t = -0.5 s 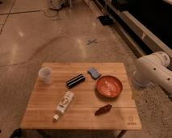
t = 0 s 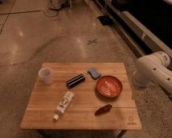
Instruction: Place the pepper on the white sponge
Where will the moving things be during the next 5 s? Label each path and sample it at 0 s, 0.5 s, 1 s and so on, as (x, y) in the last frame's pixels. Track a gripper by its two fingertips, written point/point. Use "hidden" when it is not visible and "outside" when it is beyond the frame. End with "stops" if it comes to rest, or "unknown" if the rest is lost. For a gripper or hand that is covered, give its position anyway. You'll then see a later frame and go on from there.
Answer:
dark red pepper: (103, 110) (103, 110) (103, 110) (103, 110) (103, 110) (103, 110) (103, 110) (103, 110) (103, 110) (103, 107) (100, 95)
robot's right gripper: (131, 98)/(127, 82) (131, 98)/(127, 82) (131, 98)/(127, 82) (131, 98)/(127, 82) (122, 106)/(116, 91) (116, 112)/(110, 97) (113, 113)/(106, 99) (109, 114)/(102, 100) (105, 109)/(102, 104) (104, 102)/(104, 101) (101, 91)/(100, 90)

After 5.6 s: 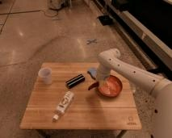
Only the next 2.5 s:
dark red pepper: (96, 85) (94, 77) (93, 72) (93, 70) (93, 71) (92, 75)
robot's right gripper: (96, 82)/(96, 81) (94, 73)/(94, 72) (94, 70)/(94, 69) (96, 71)/(94, 66) (96, 76)/(91, 63) (97, 75)/(93, 61)

